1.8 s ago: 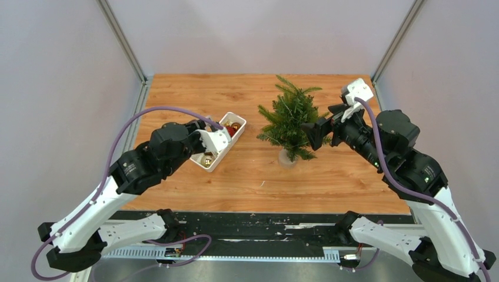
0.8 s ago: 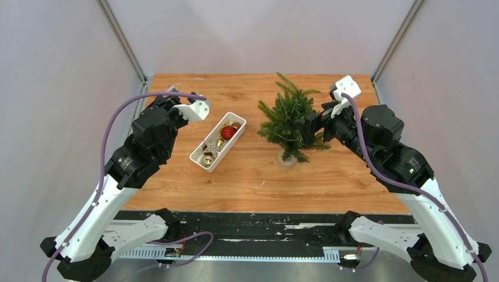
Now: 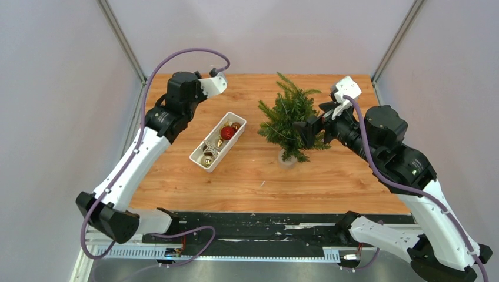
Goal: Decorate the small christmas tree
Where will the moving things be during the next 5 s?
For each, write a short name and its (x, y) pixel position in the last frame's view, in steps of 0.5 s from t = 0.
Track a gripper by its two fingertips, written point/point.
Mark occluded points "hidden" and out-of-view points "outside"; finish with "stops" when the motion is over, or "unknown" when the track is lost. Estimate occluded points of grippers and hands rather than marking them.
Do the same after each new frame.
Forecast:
clear battery box of string lights: hidden hidden hidden hidden hidden (280, 56) (287, 52) (287, 51) (287, 51) (290, 47) (300, 42)
robot's left gripper: (182, 81)/(188, 89) (207, 57)/(213, 65) (233, 53)/(239, 61) (266, 56)/(270, 65) (267, 63)/(267, 72) (274, 51)/(272, 60) (284, 47)/(281, 53) (286, 46)/(283, 53) (287, 47)/(284, 53) (288, 38)/(281, 55) (275, 31)/(268, 49)
robot's right gripper: (294, 123)/(319, 105) (304, 69)/(335, 52) (323, 41)/(340, 38) (311, 42)/(320, 42) (310, 50)/(317, 50) (303, 53)/(311, 47) (290, 59)/(297, 49) (288, 54)/(293, 47) (287, 52)/(288, 50) (289, 48)/(290, 47) (305, 45)/(307, 45)

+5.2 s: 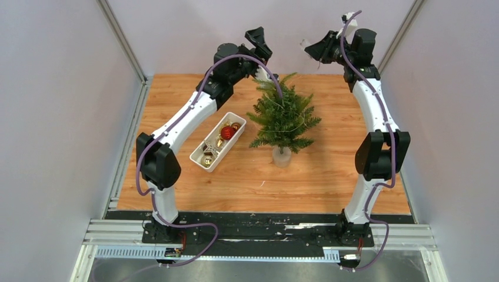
clear battery box of string lights: (306, 46) (306, 48) (307, 48) (303, 52) (290, 48) (270, 41) (274, 16) (275, 5) (271, 4) (268, 9) (268, 14)
robot's left gripper: (262, 30)/(255, 49) (267, 23)/(263, 44) (254, 1)/(255, 25) (225, 9)/(241, 36) (216, 51)/(238, 69) (221, 63)/(242, 79) (242, 76)/(260, 89) (248, 82)/(262, 92) (256, 84)/(263, 90) (259, 88)/(259, 88) (250, 96)/(250, 96)
robot's right gripper: (307, 49)/(310, 49) (307, 51)/(310, 51) (308, 50)/(311, 50) (307, 57)/(309, 57) (288, 49)/(290, 49) (273, 44)/(275, 44) (276, 19)/(277, 19) outside (274, 4)/(275, 3) (272, 11)/(273, 11) (271, 17)/(273, 17)

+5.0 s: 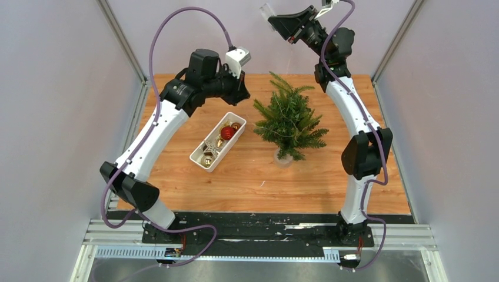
clear battery box of string lights: (268, 14) (291, 26) (311, 44) (330, 63) (330, 59) (321, 46) (316, 37) stops
robot's left gripper: (250, 96)/(250, 96) (255, 98)/(256, 99) (245, 81)/(259, 90) (237, 73)/(253, 87) (242, 81)/(258, 92) (239, 73)/(254, 86) (259, 116)/(270, 127) (267, 118)/(274, 123) (271, 119)/(271, 119) (258, 111)/(262, 114) (258, 112)/(258, 112)
robot's right gripper: (271, 17)/(273, 16) (291, 30)/(293, 29) (325, 46)/(328, 46) (337, 71)/(340, 71) (326, 71)/(329, 71) (318, 43)/(321, 42) stops

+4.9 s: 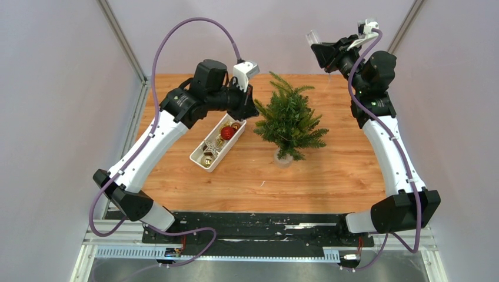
small green christmas tree: (289, 122) (286, 123) (283, 125) (283, 125) (283, 125) (283, 125) (283, 125) (281, 125) stops
clear battery box of string lights: (313, 40) (315, 29) (321, 17) (347, 8) hidden hidden hidden hidden hidden hidden (322, 2)
robot's left gripper: (259, 113)/(259, 113) (248, 98)/(248, 98) (251, 97)/(251, 97) (252, 92)/(252, 92) (251, 94)/(259, 104) (258, 91)/(261, 102) (263, 94)/(264, 101) (263, 98)/(263, 98) (260, 88)/(260, 88) stops
robot's right gripper: (315, 44)/(318, 44) (315, 24)/(318, 23) (323, 22)/(327, 20) (349, 15)/(354, 14) outside outside outside outside outside outside outside

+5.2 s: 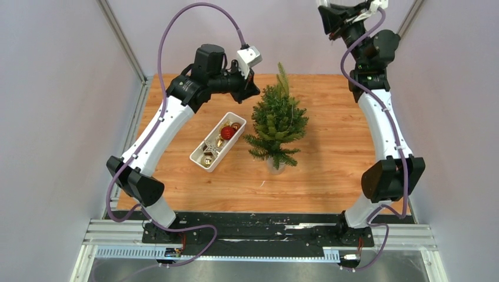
clear battery box of string lights: (322, 2) (323, 37) (323, 72) (314, 105) (301, 127) (286, 135) (277, 136) (273, 139) (262, 151) (250, 161) (239, 157)
robot's left gripper: (260, 92)/(260, 92) (254, 90)/(263, 102) (250, 90)/(261, 106) (244, 95)/(253, 113) (248, 103)/(252, 130) (270, 117)/(270, 146) (275, 130)/(275, 142) (271, 136)/(272, 141) (257, 157)/(256, 162) (243, 169)/(243, 175) (233, 156)/(234, 161)
robot's right gripper: (324, 6)/(327, 4) (330, 65)/(334, 64) (321, 79)/(324, 77) (315, 110)/(317, 106) (303, 130)/(304, 126) (284, 141)/(284, 136) (277, 139)/(277, 135) (275, 146)/(279, 114) (284, 96)/(305, 80) (277, 99)/(299, 90) (271, 103)/(291, 93)

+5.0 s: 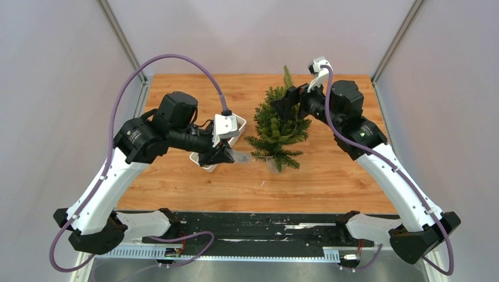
clear battery box of string lights: (239, 157) (226, 155) (212, 154) (208, 160) (204, 165) (204, 165) (217, 144) (224, 115) (232, 114) (233, 103) (227, 114)
robot's left gripper: (234, 156)/(234, 161) (217, 152)/(218, 158) (207, 153)/(209, 158) (211, 156)/(212, 161) (202, 164)/(203, 169) (200, 162)/(202, 166) (212, 143)/(214, 147) (219, 115)/(221, 118) (227, 114)/(229, 118) (228, 104)/(230, 108) (222, 117)/(224, 121)
robot's right gripper: (271, 103)/(291, 93) (272, 104)/(290, 94) (273, 104)/(288, 97) (275, 103)/(284, 99) (277, 102)/(282, 99) (277, 101)/(281, 98) (276, 102)/(280, 99) (275, 104)/(278, 101) stops

